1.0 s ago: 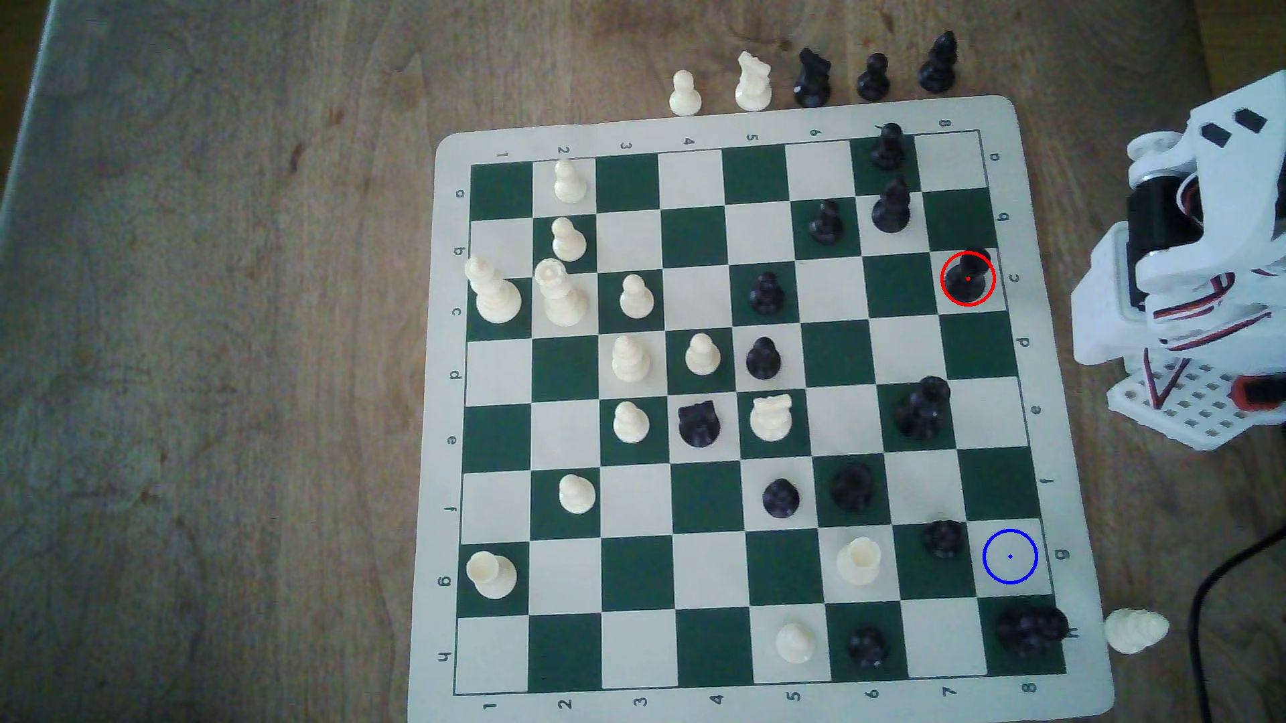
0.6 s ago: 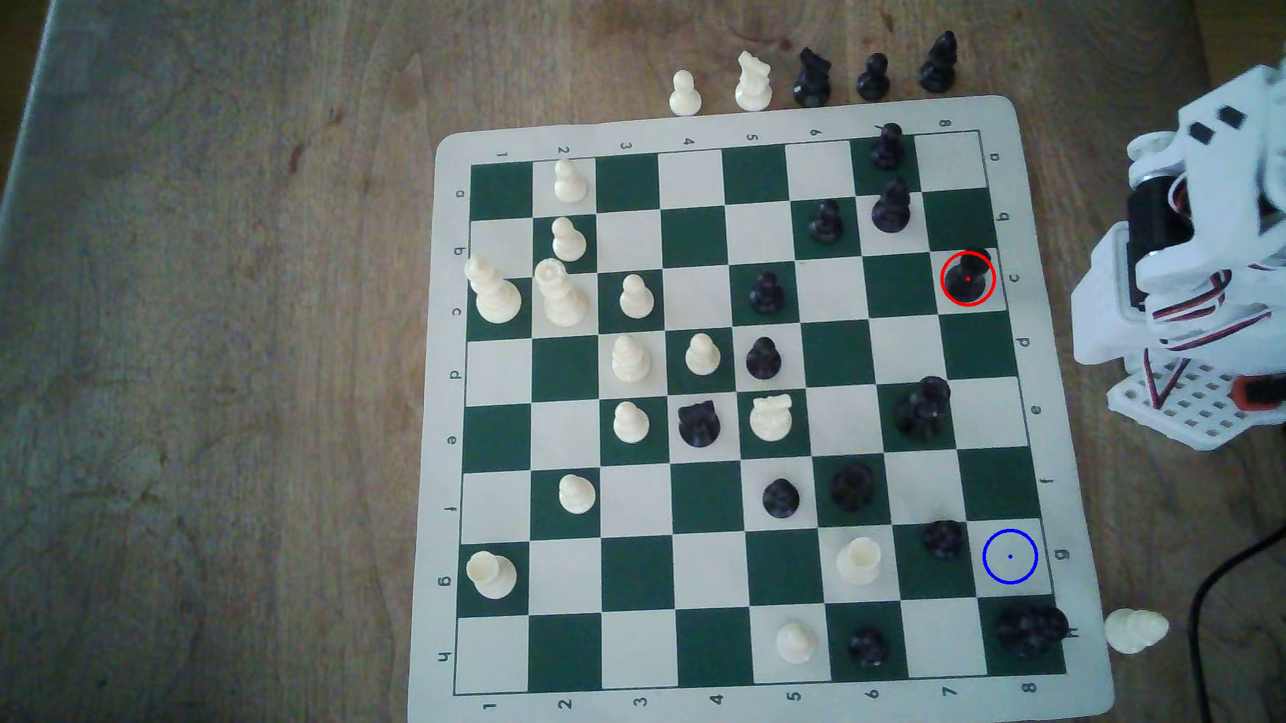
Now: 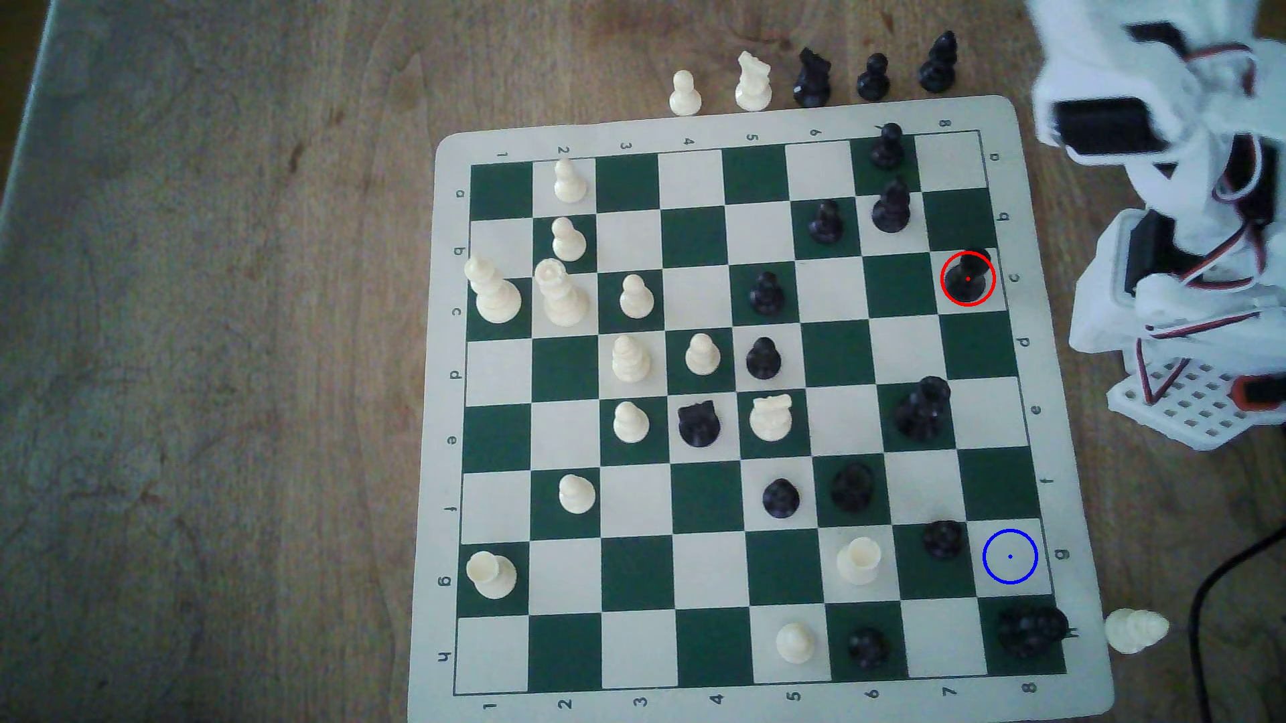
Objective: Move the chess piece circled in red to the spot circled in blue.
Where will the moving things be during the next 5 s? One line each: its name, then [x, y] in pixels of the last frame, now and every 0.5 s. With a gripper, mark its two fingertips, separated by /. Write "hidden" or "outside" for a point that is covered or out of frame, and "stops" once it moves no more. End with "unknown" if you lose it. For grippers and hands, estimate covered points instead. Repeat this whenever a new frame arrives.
black rook: [968, 277] [968, 277] [968, 277] [968, 277] [968, 277] [968, 277] [968, 277] [968, 277] hidden hidden [977, 364]
gripper: outside [949, 44]/[949, 45] [1016, 203]/[1013, 208] [981, 224]/[970, 241] [997, 245]/[980, 278] [988, 246]/[970, 280] [985, 251]/[968, 284] [974, 256]/[961, 282] [972, 256]/[966, 266] [996, 274]/[993, 286] [988, 357]/[991, 370]

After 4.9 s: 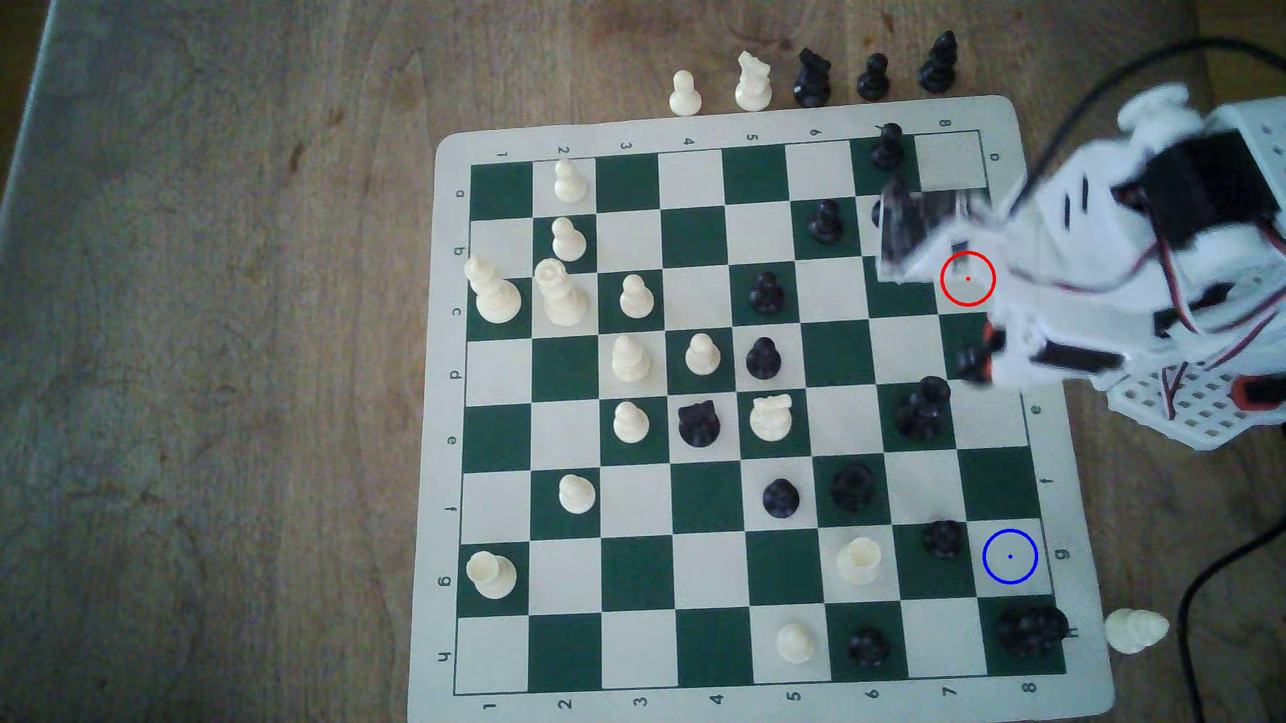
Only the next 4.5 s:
gripper: [990, 346]/[992, 359] [1006, 408]/[1013, 421] [1017, 486]/[1026, 497] [1028, 546]/[1039, 557] [1019, 553]/[1030, 562] [1014, 557]/[1025, 567] [1012, 559]/[1023, 569] [1013, 557]/[1024, 567] [1010, 549]/[1042, 576] [1013, 528]/[1050, 562]

